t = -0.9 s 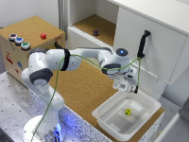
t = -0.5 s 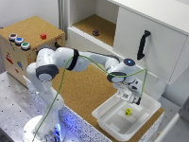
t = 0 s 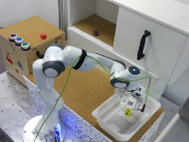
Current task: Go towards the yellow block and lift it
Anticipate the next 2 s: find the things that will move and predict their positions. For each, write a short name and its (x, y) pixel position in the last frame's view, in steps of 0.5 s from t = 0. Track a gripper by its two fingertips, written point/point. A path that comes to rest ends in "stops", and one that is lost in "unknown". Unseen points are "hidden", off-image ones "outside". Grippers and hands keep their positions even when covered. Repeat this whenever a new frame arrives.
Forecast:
gripper: (135, 103)/(124, 99) (136, 106)/(124, 104) (136, 108)/(124, 106) (136, 109)/(124, 108) (134, 111)/(125, 110)

